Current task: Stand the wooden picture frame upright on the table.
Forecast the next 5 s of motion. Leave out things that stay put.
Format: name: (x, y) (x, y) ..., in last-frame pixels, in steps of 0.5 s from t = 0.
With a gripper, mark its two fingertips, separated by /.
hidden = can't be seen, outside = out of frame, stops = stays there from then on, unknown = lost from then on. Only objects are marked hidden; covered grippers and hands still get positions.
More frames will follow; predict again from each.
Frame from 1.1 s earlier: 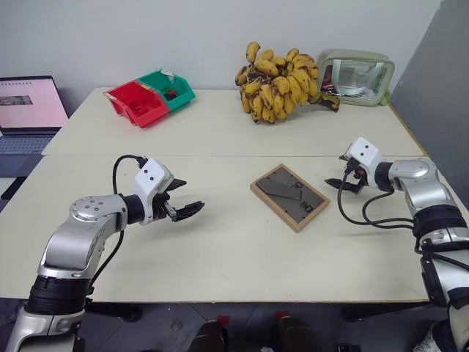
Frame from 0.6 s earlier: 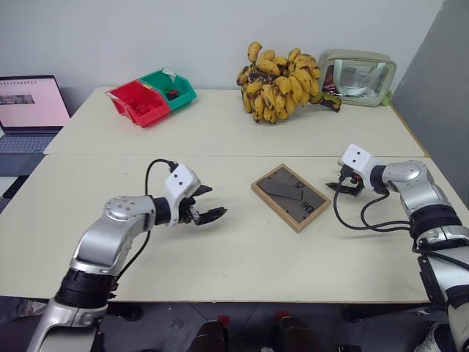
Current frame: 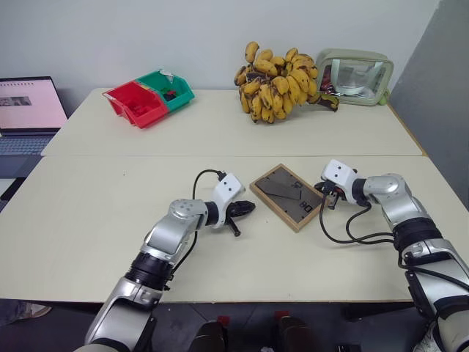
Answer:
wooden picture frame: (290, 198) (273, 201) (255, 203) (248, 203) (248, 204) (248, 204) (248, 205) (247, 205) (249, 203) (250, 201) (237, 189)
left gripper: (248, 202)/(256, 206) (245, 199)/(249, 202) (222, 201)/(227, 204) (218, 204)/(221, 207) (207, 209)/(204, 212) (217, 214)/(211, 219) (233, 219)/(227, 224) (242, 215)/(236, 221) (248, 216)/(242, 222) (253, 218)/(248, 222) (238, 208)/(234, 212)
right gripper: (317, 183)/(314, 186) (301, 194)/(297, 197) (283, 198)/(279, 201) (277, 195)/(274, 198) (284, 190)/(281, 193) (279, 194)/(276, 196) (274, 197)/(271, 199) (272, 197)/(269, 200) (274, 197)/(271, 200) (275, 197)/(272, 201) (266, 167)/(260, 179)

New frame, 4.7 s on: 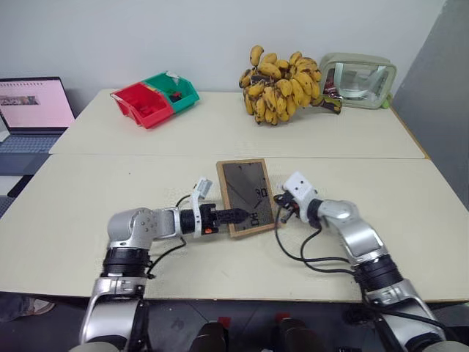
wooden picture frame: (248, 197) (230, 184) (230, 182) (234, 184) (239, 187) (244, 185) (250, 184) (254, 183) (259, 176) (253, 173) (241, 173)
left gripper: (251, 215)/(246, 219) (229, 204)/(225, 207) (228, 204)/(224, 207) (232, 206)/(228, 209) (237, 209)/(232, 212) (242, 207)/(237, 211) (246, 206)/(241, 210) (246, 202)/(240, 206) (226, 187)/(220, 193) (210, 181)/(212, 190) (198, 182)/(213, 194)
right gripper: (276, 195)/(273, 198) (259, 149)/(251, 166) (253, 149)/(245, 174) (249, 162)/(245, 191) (268, 167)/(262, 194) (264, 164)/(262, 184) (261, 160)/(262, 174) (260, 158)/(264, 168) (269, 155)/(271, 167) (266, 162)/(266, 176) (256, 177)/(253, 190)

